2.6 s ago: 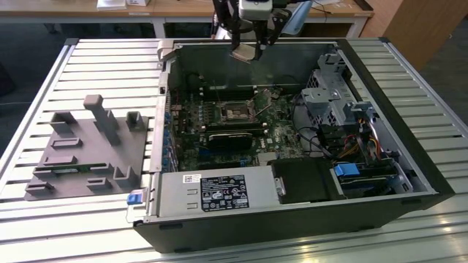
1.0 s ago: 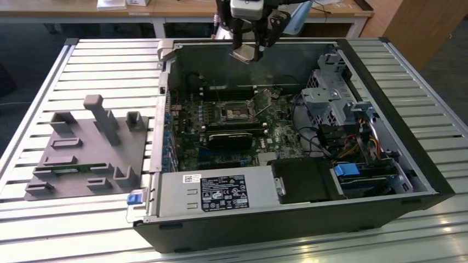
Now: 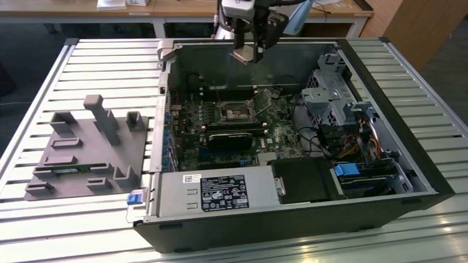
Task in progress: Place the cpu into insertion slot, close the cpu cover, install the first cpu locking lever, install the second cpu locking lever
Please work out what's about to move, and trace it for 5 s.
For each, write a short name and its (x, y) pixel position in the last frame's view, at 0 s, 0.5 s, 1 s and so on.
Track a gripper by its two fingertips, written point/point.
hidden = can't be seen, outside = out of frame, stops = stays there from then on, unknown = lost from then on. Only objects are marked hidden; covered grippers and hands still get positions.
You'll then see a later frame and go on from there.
gripper: (256, 67)/(239, 56) (255, 68)/(240, 57) (255, 68)/(241, 57) (255, 69)/(242, 57) (254, 70)/(243, 58) (253, 71)/(244, 58) (253, 72)/(245, 59) (252, 73)/(246, 60) stops

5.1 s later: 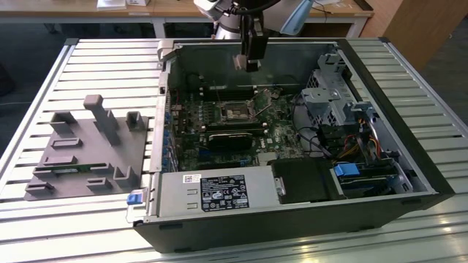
silver square CPU: (247, 62) (247, 64) (247, 65) (247, 66) (246, 67) (246, 68) (246, 69) (246, 71) stops
gripper: (250, 77)/(246, 63) (250, 79)/(246, 65) (250, 80)/(246, 66) (250, 81)/(246, 67) (250, 81)/(246, 67) (250, 82)/(246, 69) (249, 83)/(246, 69) (249, 85)/(245, 71) stops

